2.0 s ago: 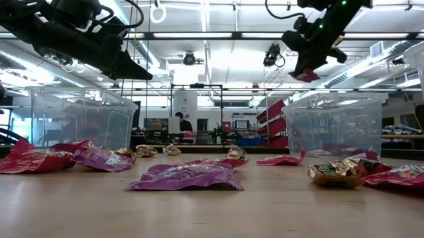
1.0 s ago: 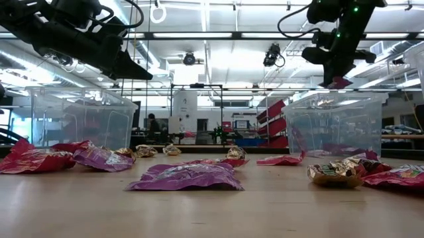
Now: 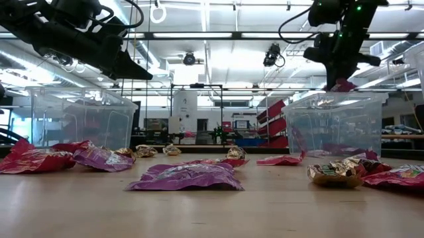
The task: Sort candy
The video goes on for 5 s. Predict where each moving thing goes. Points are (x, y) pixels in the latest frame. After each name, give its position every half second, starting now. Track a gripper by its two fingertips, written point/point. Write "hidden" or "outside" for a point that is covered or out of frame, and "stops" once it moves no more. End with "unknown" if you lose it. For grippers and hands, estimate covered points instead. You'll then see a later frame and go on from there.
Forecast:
purple candy packet: (341, 87) (343, 94) (345, 103) (344, 108) (345, 110) (347, 112) (349, 114) (348, 116) (347, 119) stops
robot's right gripper: (329, 90)/(332, 90) (335, 98)/(339, 98) (334, 107)/(338, 107) (332, 112)/(335, 112) (333, 113)/(336, 113) (337, 115)/(341, 116) (338, 117)/(342, 117) (333, 116)/(337, 116) (335, 124)/(338, 124) stops

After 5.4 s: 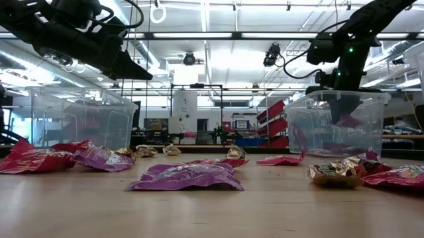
purple candy packet: (346, 122) (343, 148) stops
robot's right gripper: (334, 123)/(338, 123) (333, 123)/(338, 123) (330, 122)/(335, 122) (318, 110)/(323, 110) (297, 80)/(301, 81) (281, 55)/(283, 57) (285, 49)/(285, 52) (321, 99)/(317, 99) (359, 137)/(348, 135) (363, 145)/(346, 142) (362, 145)/(341, 142)

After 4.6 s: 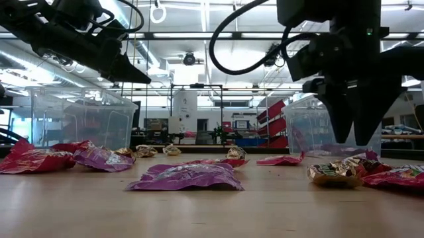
purple candy packet: (356, 160) (356, 160) (356, 162) (354, 163) (351, 161) (343, 152) (337, 150) (334, 156) (332, 161) (330, 162) (326, 149)
robot's right gripper: (363, 145)/(345, 141) (361, 148)/(341, 144) (371, 163)/(350, 158) (362, 163)/(350, 160) (355, 161)/(355, 161) (346, 145)/(346, 145) (336, 132)/(336, 132) (338, 134)/(337, 134) (342, 151)/(329, 147) (347, 165)/(336, 161) (333, 162)/(333, 162)

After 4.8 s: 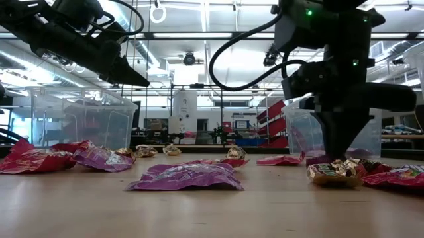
purple candy packet: (328, 162) (323, 128) (318, 95) (314, 69) (320, 76) (324, 84) (322, 92) (323, 93) (322, 93) (325, 95) (328, 96)
robot's right gripper: (335, 163)/(333, 162) (331, 148)/(331, 148) (325, 110)/(325, 110) (318, 62)/(318, 62) (321, 70)/(321, 70) (322, 83)/(322, 83) (321, 91)/(321, 91) (320, 91)/(320, 91) (319, 91)/(319, 91) (319, 92)/(319, 92) (328, 93)/(328, 93)

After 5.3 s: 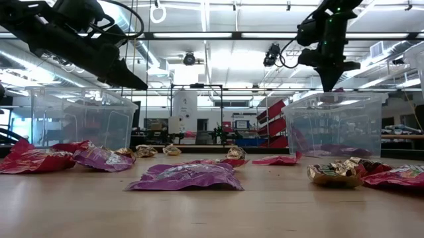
purple candy packet: (329, 97) (328, 102) (327, 114) (324, 114) (323, 118) (324, 138) (324, 146) stops
robot's left gripper: (147, 88)/(147, 88) (147, 89)/(147, 89) (147, 89)/(147, 89) (147, 89)/(147, 89) (147, 89)/(147, 89) (147, 89)/(147, 89) (147, 89)/(147, 89) (149, 86)/(149, 86) (148, 87)/(148, 87) (147, 88)/(148, 88) (139, 73)/(139, 73)
robot's right gripper: (326, 92)/(326, 92) (326, 97)/(326, 97) (323, 111)/(323, 111) (320, 111)/(320, 111) (320, 111)/(320, 111) (319, 111)/(321, 111) (319, 101)/(321, 101) (302, 61)/(303, 62) (271, 38)/(272, 39) (241, 39)/(242, 41) (215, 72)/(215, 73)

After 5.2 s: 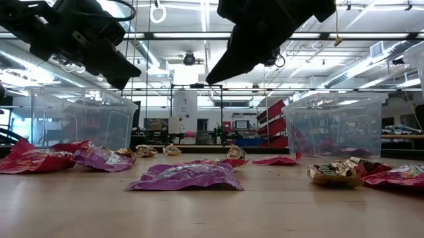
purple candy packet: (185, 177) (185, 177) (185, 177) (185, 177) (185, 177) (186, 177) (191, 173) (190, 159) (187, 142) (189, 80) (219, 42)
robot's left gripper: (140, 74)/(140, 74) (148, 76)/(148, 76) (149, 74)/(149, 74) (149, 75)/(149, 75) (149, 76)/(149, 76) (149, 76)/(149, 75) (149, 77)/(149, 76) (149, 77)/(149, 76) (149, 77)/(149, 77) (150, 76)/(150, 76) (152, 71)/(152, 71)
robot's right gripper: (210, 80)/(209, 81) (195, 92)/(193, 93) (201, 113)/(193, 111) (218, 135)/(200, 129) (236, 148)/(209, 136) (239, 174)/(210, 160) (234, 179)/(213, 168) (228, 178)/(228, 177) (215, 142)/(215, 142) (213, 82)/(213, 82) (241, 44)/(241, 44)

